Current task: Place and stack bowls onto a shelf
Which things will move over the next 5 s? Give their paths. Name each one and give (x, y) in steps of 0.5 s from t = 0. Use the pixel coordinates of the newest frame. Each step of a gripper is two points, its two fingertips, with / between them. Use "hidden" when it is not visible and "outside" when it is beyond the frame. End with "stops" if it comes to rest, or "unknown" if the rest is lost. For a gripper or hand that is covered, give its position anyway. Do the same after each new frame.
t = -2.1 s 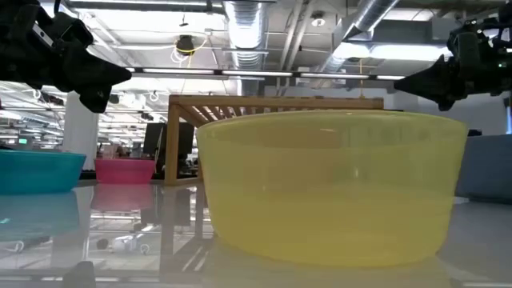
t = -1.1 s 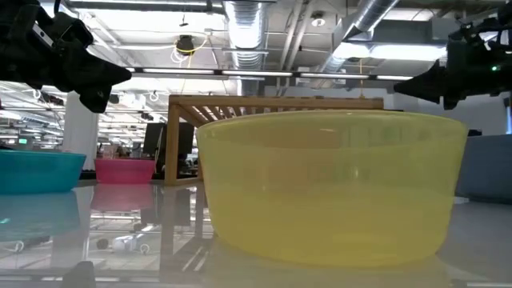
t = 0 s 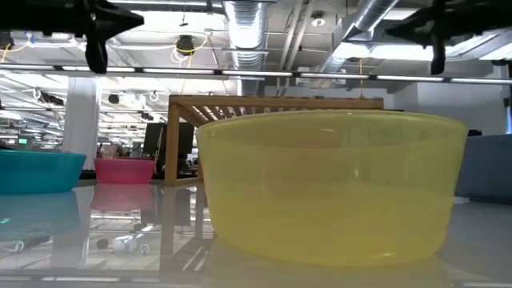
robot's left gripper: (147, 23)/(147, 22) (160, 54)/(168, 47) (181, 58)/(190, 48) (190, 54)/(199, 44) (204, 62)/(212, 51) stops
robot's right gripper: (383, 32)/(383, 34) (404, 95)/(415, 97) (411, 121)/(436, 120) (414, 121)/(438, 120) (423, 124)/(447, 122) (442, 144)/(472, 141) (438, 164)/(467, 162) (448, 164)/(449, 164) (417, 91)/(418, 91) (344, 78)/(345, 79) (343, 89)/(344, 90)

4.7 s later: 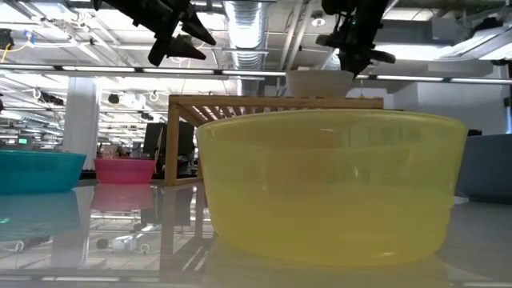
red bowl: hidden hidden hidden hidden hidden hidden hidden (284, 10) (289, 22) (298, 42) (306, 62)
robot's left gripper: (206, 57)/(214, 45) (205, 59)/(213, 47) (208, 51)/(215, 36) (212, 79)/(222, 62) (218, 144)/(236, 130) (212, 176)/(228, 170) (230, 159)/(230, 159) (274, 42)/(274, 42) (274, 33)/(274, 33) (292, 50)/(292, 50) (293, 75)/(293, 75)
robot's right gripper: (341, 88)/(342, 88) (340, 89)/(345, 90) (338, 69)/(354, 75) (365, 35)/(382, 43) (378, 28)/(393, 36) (381, 23)/(395, 32) (380, 26)/(395, 33) (390, 29)/(405, 36) (388, 24)/(405, 33) (382, 27)/(400, 35) (383, 28)/(401, 36)

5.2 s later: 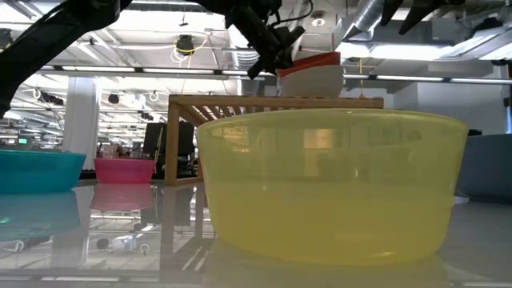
robot's left gripper: (295, 80)/(296, 79) (298, 77)/(304, 71) (287, 74)/(297, 65) (277, 85)/(287, 78) (285, 62)/(295, 54) (280, 81)/(290, 76) (284, 63)/(293, 56) (293, 45)/(303, 37) (279, 12)/(285, 6) (227, 34)/(233, 27) (216, 38)/(222, 32)
robot's right gripper: (383, 28)/(401, 36) (383, 28)/(401, 36) (383, 28)/(401, 36) (380, 27)/(398, 36) (378, 28)/(396, 37) (375, 33)/(394, 41) (379, 36)/(398, 43) (423, 89)/(439, 92) (479, 117)/(496, 122) (483, 139)/(501, 141) (480, 164)/(496, 161)

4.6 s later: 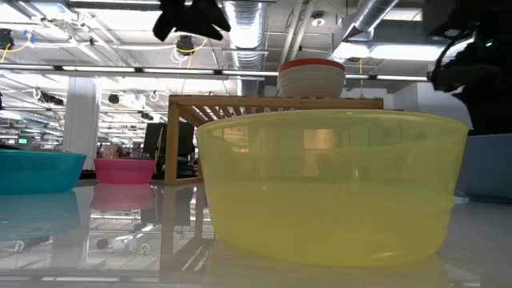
grey-blue bowl: (494, 168) (490, 165) (467, 150) (419, 110) (354, 53) (315, 29) (313, 54) (314, 68) (316, 68) stops
robot's left gripper: (222, 37)/(228, 31) (215, 38)/(220, 32) (209, 38)/(214, 34) (194, 20)/(199, 15) (189, 17)/(195, 12) (189, 17)/(195, 12) (186, 20)/(191, 16) stops
robot's right gripper: (480, 144)/(499, 144) (477, 168)/(490, 166) (464, 175)/(468, 175) (426, 122)/(427, 123) (348, 30)/(348, 31) (326, 49)/(327, 50) (330, 70)/(331, 71) (331, 74)/(334, 75) (324, 69)/(332, 73) (315, 57)/(320, 60) (306, 71)/(310, 74)

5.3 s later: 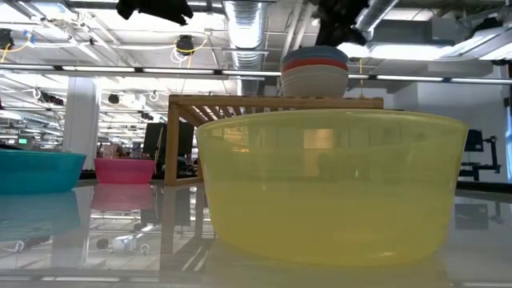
dark green bowl: hidden hidden hidden hidden (464, 107) (364, 81) (304, 48) (290, 39) (288, 41) (291, 26) (299, 2)
robot's left gripper: (187, 21)/(193, 16) (224, 6)/outside (261, 7)/outside (259, 6)/outside (261, 12)/outside (264, 17)/outside (258, 17)/(269, 0) (248, 15)/(257, 6) (263, 18)/(271, 12) (270, 16)/(271, 16) (281, 2)/(281, 2)
robot's right gripper: (313, 50)/(317, 53) (380, 38)/(382, 46) outside outside outside (362, 83)/(363, 84) (318, 54)/(318, 54) (309, 42)/(310, 42) (308, 44)/(309, 44) (310, 42)/(311, 42) outside

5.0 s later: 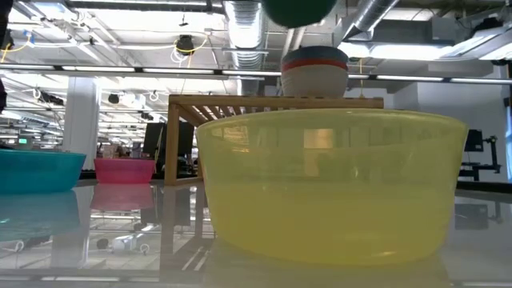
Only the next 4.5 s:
dark green bowl: (299, 2) (305, 19) (311, 36) (311, 55) (311, 60) (312, 59) (314, 58) stops
robot's left gripper: (281, 2)/(281, 2) (286, 34)/(286, 34) (293, 49)/(293, 49) (290, 53)/(292, 52) (282, 57)/(293, 51) (288, 63)/(297, 57) (287, 26)/(295, 20) (258, 10)/(266, 6) (249, 21)/(259, 15) (224, 8)/outside
robot's right gripper: outside outside outside outside outside outside (352, 16)/(368, 20) (346, 10)/(358, 21) outside/(365, 16) outside/(352, 14)

